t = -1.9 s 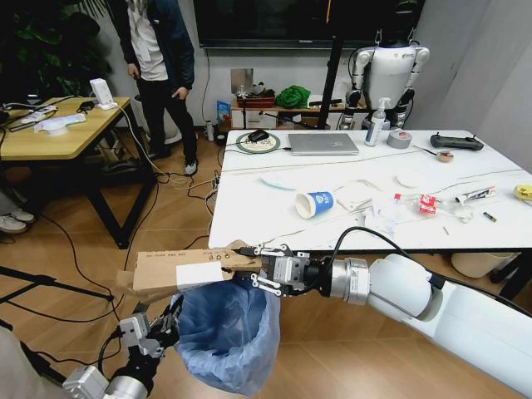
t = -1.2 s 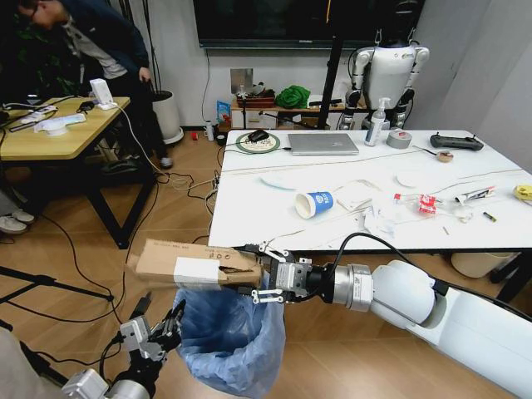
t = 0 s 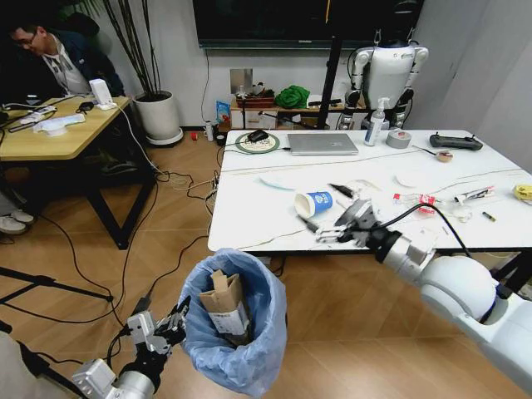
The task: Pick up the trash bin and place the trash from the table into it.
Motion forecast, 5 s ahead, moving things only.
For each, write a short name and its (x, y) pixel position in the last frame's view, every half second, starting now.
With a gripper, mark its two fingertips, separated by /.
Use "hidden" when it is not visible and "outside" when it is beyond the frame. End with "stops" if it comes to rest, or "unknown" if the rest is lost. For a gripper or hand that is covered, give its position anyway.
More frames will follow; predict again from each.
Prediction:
trash bin with blue liner: (233, 321) (240, 324) (244, 319) (249, 321) (253, 325) (254, 325) (254, 325) (254, 324) (255, 323) stops
brown cardboard box: (227, 308) (236, 312) (239, 306) (244, 309) (247, 313) (248, 314) (247, 312) (247, 311) (248, 310) stops
blue paper cup: (314, 204) (314, 204) (314, 204) (314, 204) (314, 204) (312, 203) (308, 201) (304, 198) (284, 211) (252, 235) (239, 259)
robot's left gripper: (188, 300)/(188, 300) (197, 299)/(197, 299) (202, 293)/(202, 293) (206, 292)/(206, 292) (211, 299)/(211, 299) (208, 296)/(208, 296) (206, 295)/(206, 295) (207, 295)/(207, 295) (210, 296)/(211, 296) (213, 291)/(213, 291) (213, 290)/(213, 290)
robot's right gripper: (326, 189)/(300, 217) (352, 184)/(322, 198) (337, 188)/(308, 198) (330, 196)/(301, 205) (328, 199)/(300, 207) (332, 201)/(304, 207) (327, 201)/(313, 204) (324, 202)/(324, 203) (301, 183)/(300, 183) (270, 209)/(270, 209) (255, 250)/(255, 250)

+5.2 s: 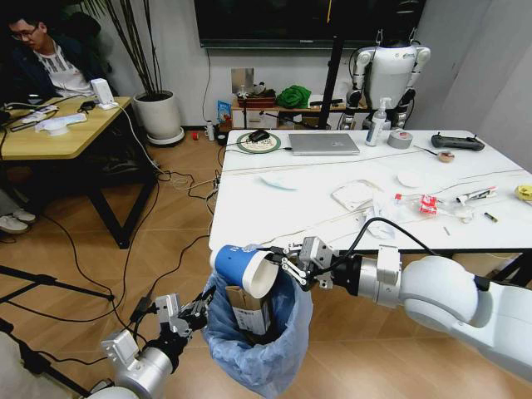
trash bin with blue liner: (258, 321) (258, 320) (258, 320) (252, 322) (246, 325) stops
brown cardboard box: (252, 308) (252, 307) (253, 307) (246, 308) (240, 309) stops
blue paper cup: (244, 269) (251, 282) (256, 292) (251, 313) (245, 333) (244, 338) stops
light blue face mask: (280, 180) (280, 180) (280, 180) (280, 180) (280, 180) (280, 180) (280, 180) (280, 180) (280, 180) (277, 179) (273, 163)
robot's left gripper: (213, 290)/(213, 290) (214, 289)/(214, 289) (215, 289)/(215, 289) (211, 294)/(211, 293) (202, 297)/(203, 297) (197, 299)/(197, 299) stops
robot's right gripper: (262, 254)/(262, 254) (268, 266)/(267, 266) (271, 257)/(265, 267) (291, 204)/(269, 227) (304, 167)/(277, 179) (288, 160)/(264, 169) (275, 167)/(252, 175) (292, 174)/(270, 181) (291, 179)/(272, 185) (286, 184)/(279, 187) (283, 182)/(283, 182)

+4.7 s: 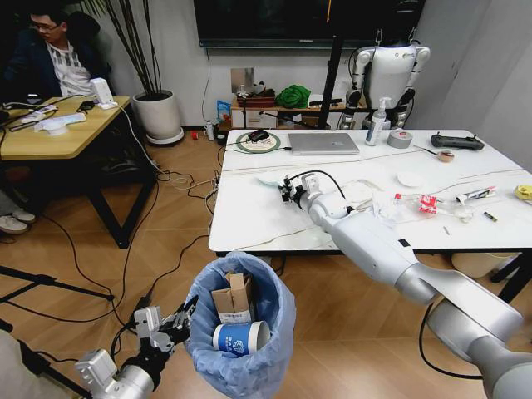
trash bin with blue liner: (241, 325) (247, 326) (253, 325) (257, 324) (259, 324) (259, 326) (254, 324) (253, 323) (253, 323) (250, 323) (242, 324)
brown cardboard box: (234, 308) (240, 310) (247, 308) (251, 306) (252, 306) (251, 308) (247, 306) (246, 305) (245, 305) (242, 306) (236, 307)
blue paper cup: (241, 337) (247, 339) (253, 338) (256, 336) (257, 336) (256, 338) (253, 337) (252, 334) (252, 334) (249, 335) (241, 336)
light blue face mask: (275, 179) (272, 153) (247, 171) (240, 225) (278, 241) (271, 224) (222, 243) (214, 259) (223, 278) (232, 297) (225, 298)
robot's left gripper: (196, 299)/(196, 299) (200, 300)/(200, 300) (209, 294)/(209, 294) (212, 289)/(213, 289) (213, 290)/(213, 290) (213, 295)/(213, 295) (208, 294)/(208, 294) (207, 291)/(207, 291) (206, 292)/(206, 292) (206, 293)/(206, 293) (196, 293)/(196, 293)
robot's right gripper: (284, 186)/(280, 187) (286, 166)/(286, 166) (259, 163)/(259, 163) (276, 258)/(276, 258) (306, 261)/(306, 261) (295, 220)/(295, 220) (239, 248)/(239, 248) (235, 264)/(235, 264) (249, 261)/(243, 274) (276, 224)/(257, 253) (364, 175)/(329, 185)

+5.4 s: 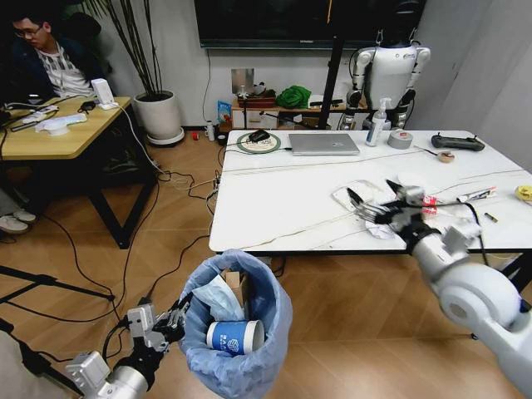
brown cardboard box: (230, 308) (231, 310) (233, 312) (233, 314) (234, 315) (234, 314) (235, 314) (236, 315) (236, 317) (234, 318) (229, 320)
blue paper cup: (235, 337) (236, 341) (238, 344) (238, 346) (239, 347) (239, 347) (240, 347) (241, 348) (241, 350) (239, 352) (233, 354)
light blue face mask: (219, 299) (221, 302) (223, 305) (223, 307) (224, 308) (224, 307) (224, 307) (225, 309) (225, 310) (223, 312) (218, 313)
crumpled white tissue: (383, 216) (383, 216) (383, 216) (382, 216) (375, 217) (361, 217) (354, 217) (347, 217) (342, 217) stops
robot's left gripper: (190, 296)/(190, 296) (193, 299)/(193, 299) (194, 301)/(194, 301) (194, 304)/(194, 304) (194, 304)/(194, 304) (194, 304)/(194, 304) (195, 304)/(195, 304) (196, 305)/(196, 305) (196, 306)/(196, 306) (193, 309)/(193, 309) (189, 309)/(189, 309)
robot's right gripper: (382, 180)/(349, 188) (419, 214)/(383, 223) (421, 239)/(386, 245) (422, 242)/(386, 247) (421, 242)/(386, 247) (421, 242)/(386, 247) (420, 242)/(385, 246) (420, 242)/(385, 246) (421, 241)/(386, 245) (399, 217)/(367, 219) (400, 221)/(372, 217)

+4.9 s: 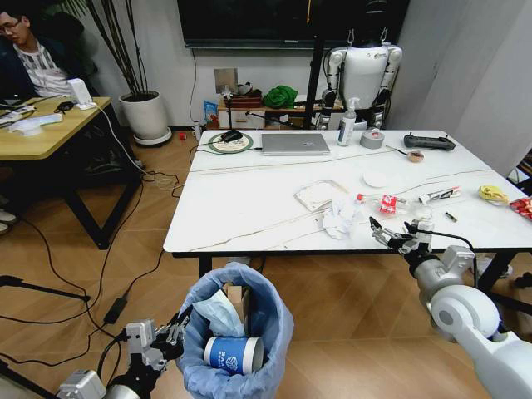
trash bin with blue liner: (235, 335) (231, 332) (232, 330) (232, 330) (233, 329) (236, 329) (249, 327) stops
brown cardboard box: (229, 321) (226, 316) (226, 314) (226, 314) (228, 313) (230, 313) (242, 312) (244, 314) (245, 315) hidden hidden
blue paper cup: (234, 355) (230, 349) (231, 347) (231, 347) (232, 345) (235, 345) (249, 343) stops
light blue face mask: (219, 314) (215, 309) (216, 308) (216, 308) (218, 306) (219, 307) (232, 304) (234, 307) (235, 308) hidden (234, 306)
crumpled white tissue: (341, 217) (341, 217) (341, 217) (341, 217) (339, 218) (335, 217) (333, 204) (281, 215) (246, 243) (235, 284) (219, 276)
robot's left gripper: (190, 309)/(190, 309) (186, 306)/(186, 306) (186, 303)/(186, 303) (186, 304)/(186, 304) (188, 303)/(188, 302) (190, 302)/(190, 302) (202, 301)/(203, 301) (207, 303)/(207, 303) (205, 303)/(205, 303) stops
robot's right gripper: (404, 223)/(374, 220) (380, 212)/(354, 208) (362, 215)/(337, 211) (355, 216)/(338, 213) (350, 214)/(346, 213) (345, 213)/(345, 213) (344, 198)/(344, 197) (295, 192)/(295, 192) (241, 226)/(241, 226) (248, 270)/(248, 270) (227, 259)/(227, 259)

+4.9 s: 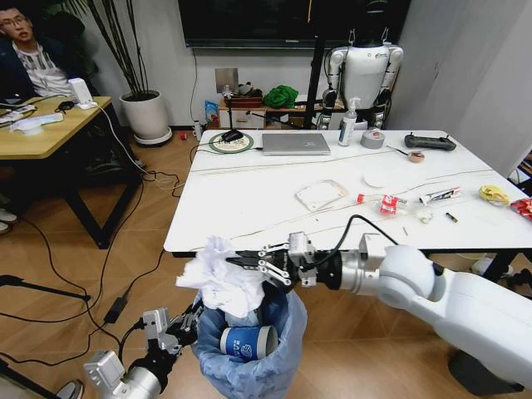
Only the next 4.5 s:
trash bin with blue liner: (249, 329) (247, 327) (247, 327) (246, 326) (245, 326) (244, 326) (243, 324) (241, 323) stops
blue paper cup: (249, 342) (247, 340) (247, 340) (246, 340) (245, 339) (244, 339) (243, 338) (241, 336) stops
light blue face mask: (234, 306) (232, 304) (231, 303) (230, 303) (229, 302) (229, 301) (227, 299) (226, 298) stops
crumpled white tissue: (223, 277) (216, 283) (216, 293) (216, 302) (216, 310) (215, 318) (213, 316) (212, 315) stops
robot's left gripper: (203, 301)/(204, 301) (202, 299)/(202, 299) (201, 299)/(201, 299) (201, 300)/(201, 300) (200, 299)/(200, 299) (198, 299)/(198, 299) (195, 297)/(195, 297) stops
robot's right gripper: (232, 260)/(232, 260) (218, 263)/(218, 263) (224, 265)/(221, 282) (244, 212)/(229, 241) (300, 175)/(274, 190) (325, 174)/(297, 189) (323, 176)/(296, 190) (326, 176)/(301, 190) (324, 179)/(300, 192) (323, 182)/(299, 196)

